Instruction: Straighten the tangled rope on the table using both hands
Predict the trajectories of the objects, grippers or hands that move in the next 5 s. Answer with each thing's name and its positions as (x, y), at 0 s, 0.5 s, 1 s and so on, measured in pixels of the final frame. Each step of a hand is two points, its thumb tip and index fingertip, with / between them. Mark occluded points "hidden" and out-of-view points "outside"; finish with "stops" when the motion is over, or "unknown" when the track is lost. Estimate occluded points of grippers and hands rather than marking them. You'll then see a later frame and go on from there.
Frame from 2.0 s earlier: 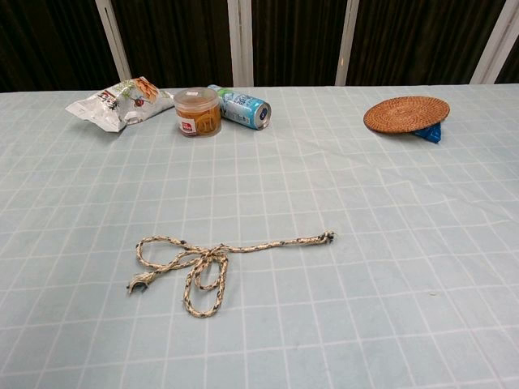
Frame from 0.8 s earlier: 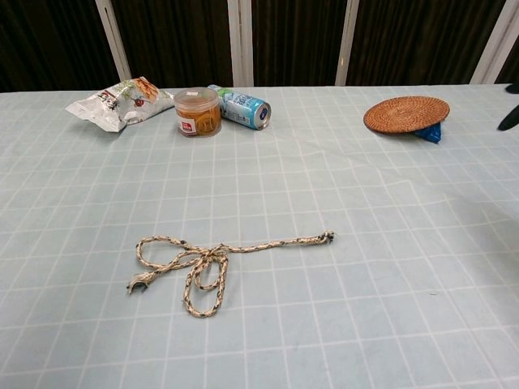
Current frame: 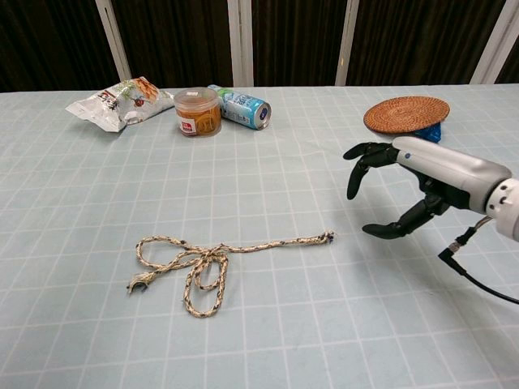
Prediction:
beige speckled rope: (213, 260) (213, 260) (213, 260) (214, 260) (218, 259) (234, 253) (244, 250) (255, 248) (263, 246) (266, 245) (270, 243)
left robot hand: outside outside outside outside outside outside (35, 219)/(66, 172) (78, 238)/(106, 198) (133, 260)/(158, 228) (165, 275)/(191, 245) (181, 287)/(205, 260)
right robot hand: (364, 229)/(350, 198) (315, 246)/(309, 223) (307, 244)/(304, 232) (304, 248)/(303, 238) (313, 244)/(316, 236) (348, 229)/(350, 221) (368, 221)/(370, 214) (378, 215)/(381, 207) (385, 209)/(388, 202) (386, 206)/(389, 199) (390, 203)/(392, 196)

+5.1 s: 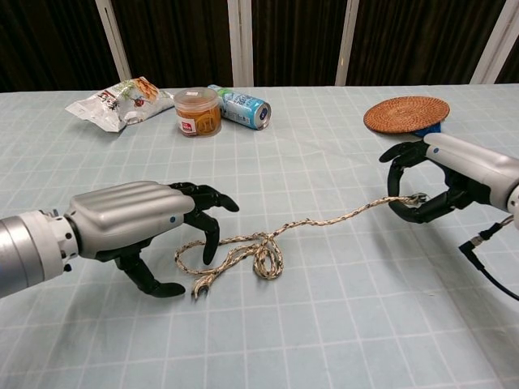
beige speckled rope: (271, 243) (276, 242) (281, 240) (285, 239) (290, 237) (291, 232) (285, 219) (273, 210) (262, 174) (258, 179) (259, 208)
left robot hand: (183, 289)/(207, 263) (201, 291)/(220, 270) (214, 286)/(227, 272) (223, 284)/(235, 274) (224, 285)/(233, 278) (205, 264)/(210, 257) (140, 194)/(145, 185) (29, 136)/(32, 126) outside outside outside
right robot hand: (391, 203)/(393, 195) (395, 202)/(398, 194) (398, 199)/(401, 192) (401, 196)/(404, 189) (407, 191)/(410, 183) (419, 180)/(423, 172) (453, 157)/(458, 150) (500, 147)/(504, 139) outside outside outside

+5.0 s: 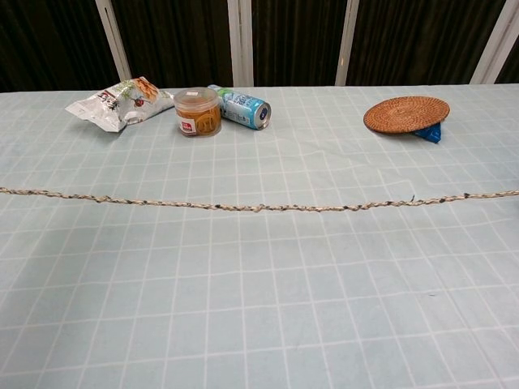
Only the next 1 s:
beige speckled rope: (259, 208) (253, 229) (250, 230)

